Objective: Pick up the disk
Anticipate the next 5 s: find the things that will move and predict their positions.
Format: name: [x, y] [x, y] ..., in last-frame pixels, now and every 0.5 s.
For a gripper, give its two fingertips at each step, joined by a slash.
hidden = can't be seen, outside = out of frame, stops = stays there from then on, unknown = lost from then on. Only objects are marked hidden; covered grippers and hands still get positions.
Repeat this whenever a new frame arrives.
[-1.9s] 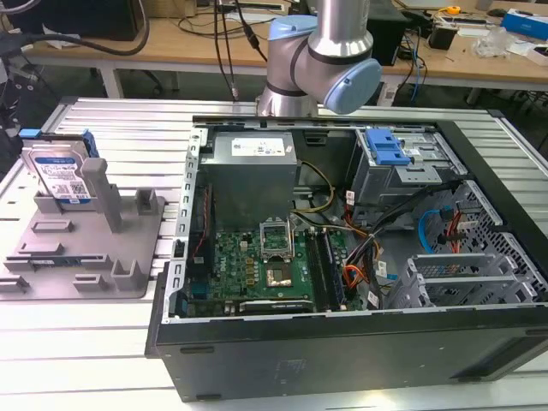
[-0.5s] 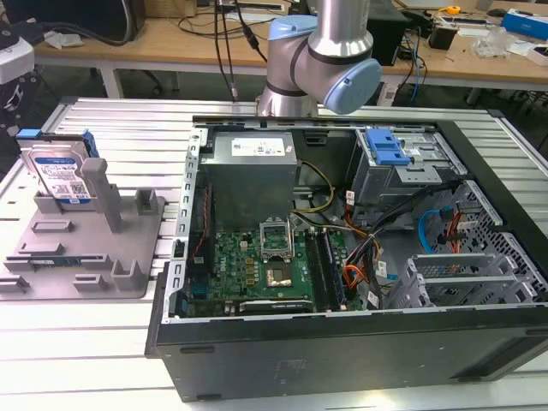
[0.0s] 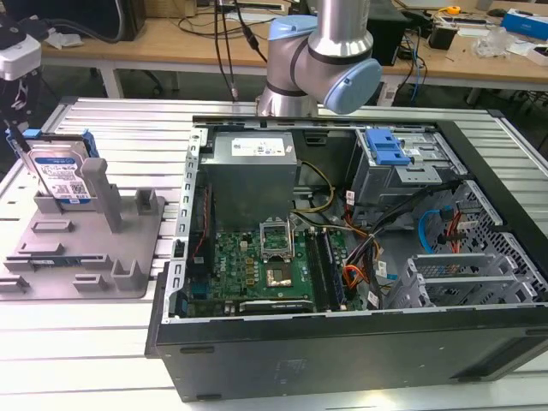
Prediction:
black two-finger gripper: [27, 152]/[27, 130] [31, 149]/[25, 128] [30, 148]/[25, 128] [28, 148]/[24, 128] [26, 148]/[24, 128] [24, 148]/[24, 128] [23, 148]/[24, 128] [21, 148]/[24, 128] [21, 148]/[24, 128] [22, 145]/[25, 126] [23, 140]/[27, 122]

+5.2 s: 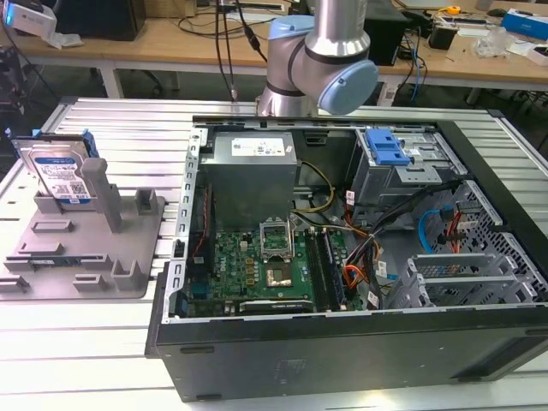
black two-finger gripper: [24, 136]/[27, 119] [14, 142]/[26, 121] [9, 142]/[26, 121] [7, 139]/[26, 117] [8, 138]/[26, 117] [9, 137]/[28, 116] [13, 136]/[31, 116] [16, 138]/[33, 118] [18, 141]/[34, 121] [21, 145]/[36, 124] [23, 148]/[38, 128]

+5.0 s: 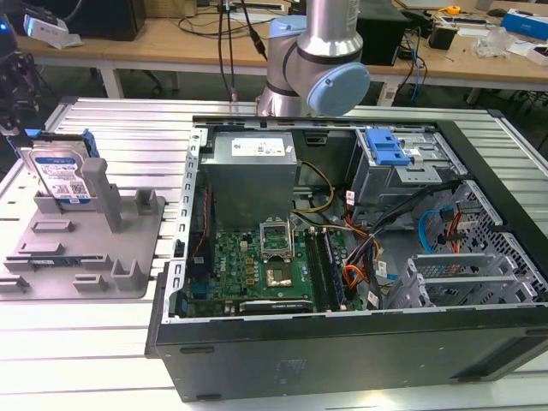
black two-finger gripper: [23, 148]/[38, 128] [25, 151]/[41, 130] [28, 155]/[43, 134] [30, 159]/[44, 137] [31, 160]/[45, 138] [32, 160]/[44, 141] [33, 160]/[43, 143] [34, 160]/[42, 145] stops

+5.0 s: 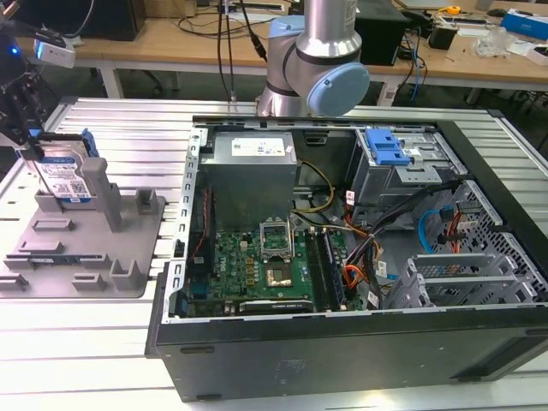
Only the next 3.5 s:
hard drive in blue caddy: [61, 169] [60, 167] [56, 160] [49, 147] [42, 134] [35, 117] [27, 98] [17, 76]
black two-finger gripper: [35, 160]/[41, 147] [34, 158]/[39, 145] [29, 150]/[35, 136] [20, 134]/[26, 119] [10, 117]/[16, 102] [4, 98]/[6, 82] [0, 86]/[0, 70] outside

